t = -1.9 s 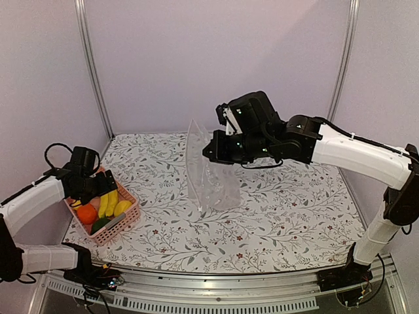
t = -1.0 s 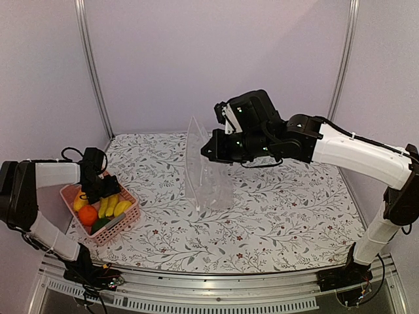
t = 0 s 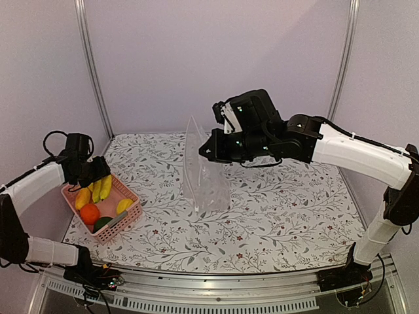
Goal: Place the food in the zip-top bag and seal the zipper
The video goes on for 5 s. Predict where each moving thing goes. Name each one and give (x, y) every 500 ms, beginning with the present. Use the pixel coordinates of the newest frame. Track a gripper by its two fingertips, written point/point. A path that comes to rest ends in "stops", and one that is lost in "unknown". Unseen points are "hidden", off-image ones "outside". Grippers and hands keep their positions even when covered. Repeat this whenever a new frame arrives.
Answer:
clear zip-top bag: (204, 170) (195, 169) (187, 170) (186, 172) (184, 173) (194, 172) (199, 173) (198, 176) (202, 178) (221, 175) (209, 174)
yellow banana bunch: (101, 186) (111, 139) (159, 126) (184, 129) (188, 141) (185, 147) (181, 149) (180, 149) (182, 151) (193, 155) (192, 155)
robot's left gripper: (94, 177)/(108, 170) (110, 128)/(121, 122) (167, 106)/(168, 110) (197, 109)/(197, 124) (198, 121)/(195, 139) (194, 128)/(193, 147) (189, 131)/(192, 148) (184, 128)/(191, 141) (187, 135)/(196, 148) (187, 135)/(199, 153) (183, 128)/(194, 142)
robot's right gripper: (201, 152)/(201, 152) (196, 148)/(196, 148) (190, 152)/(190, 152) (187, 151)/(187, 151) (188, 149)/(188, 149) (192, 142)/(192, 142) (199, 141)/(199, 141) (205, 143)/(205, 143) (205, 144)/(205, 144) (206, 142)/(206, 142) (209, 142)/(209, 142)

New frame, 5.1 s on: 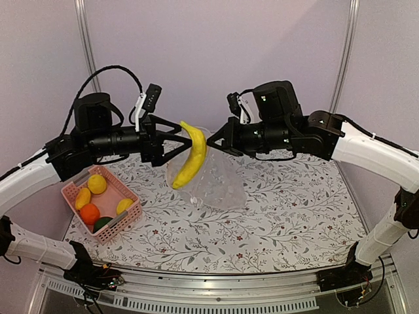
clear zip-top bag: (206, 174) (222, 174) (221, 173) (220, 172) (218, 172) (219, 173) (212, 171) (203, 164) (204, 163) (208, 164) (214, 165)
yellow banana bunch: (192, 155) (198, 161) (198, 159) (197, 159) (197, 158) (197, 159) (199, 171) (204, 194) (209, 194) (210, 192) (211, 189)
robot's left gripper: (180, 128)/(191, 142) (150, 124)/(162, 129) (141, 156)/(154, 152) (157, 174)/(168, 170) (175, 183)/(183, 180) (180, 182)/(185, 180) (185, 168)/(185, 168) (186, 160)/(186, 160) (181, 154)/(181, 154) (160, 149)/(174, 142) (125, 136)/(142, 132)
robot's right gripper: (209, 142)/(209, 142) (211, 141)/(211, 141) (212, 141)/(212, 141) (211, 140)/(211, 140) (211, 140)/(211, 140) (211, 141)/(211, 141) (215, 147)/(215, 147) (227, 151)/(227, 151) stops

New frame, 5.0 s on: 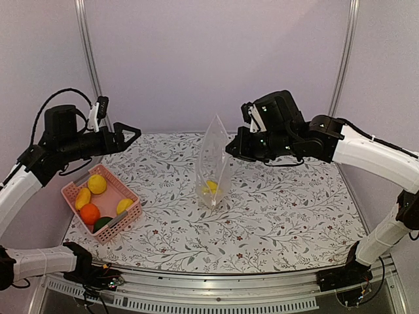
robot's left gripper: (123, 137)/(140, 133) (94, 184)/(111, 170) (82, 203)/(99, 187) (80, 208)/(96, 194) (91, 200)/(108, 190) (82, 206)/(99, 194) (87, 199)/(99, 191) (108, 189)/(121, 182) (112, 197)/(125, 191) (116, 208)/(131, 202) (118, 211)/(131, 206)

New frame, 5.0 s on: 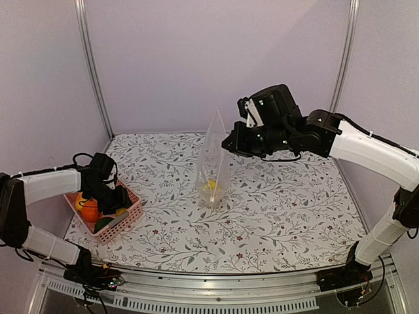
yellow lemon: (122, 207) (109, 189) (103, 163) (124, 148) (174, 143) (211, 142) (211, 148) (211, 161) (216, 183) (221, 183) (223, 184)
robot's left gripper: (119, 211)/(131, 206) (102, 188)/(115, 183) (97, 164)/(109, 158) (121, 147)/(127, 144) (182, 141)/(187, 142) (210, 138)/(218, 137) (204, 151)/(216, 151) (200, 151)/(220, 151) (202, 144)/(222, 145) (156, 134)/(170, 130) (99, 162)/(120, 153)

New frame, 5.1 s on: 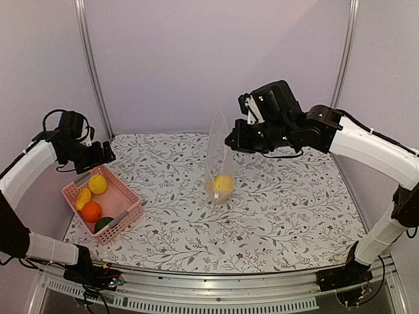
round yellow fruit: (98, 184) (98, 184) (98, 184) (98, 184) (99, 184) (100, 183) (99, 180) (104, 165) (129, 141) (169, 131) (201, 135)
robot's left gripper: (93, 167)/(115, 158) (83, 177)/(105, 169) (85, 183)/(105, 177) (89, 183)/(106, 178) (90, 182)/(108, 178) (91, 183)/(108, 180) (90, 181)/(106, 178) (87, 169)/(104, 165) (120, 143)/(134, 141) (156, 122)/(167, 122) (201, 139)/(213, 141)

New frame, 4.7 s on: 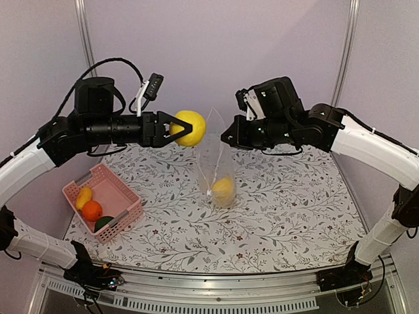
round yellow fruit: (188, 128) (212, 142) (206, 138) (212, 168) (213, 185) (220, 188) stops
robot's left gripper: (180, 127)/(191, 128) (203, 141)/(216, 143) (196, 137)/(213, 139) (195, 142)/(218, 145) (195, 140)/(220, 144) (198, 127)/(219, 132) (131, 112)/(153, 113) (75, 174)/(98, 167) (67, 184)/(86, 178) (76, 187)/(91, 184) (81, 192)/(95, 189)

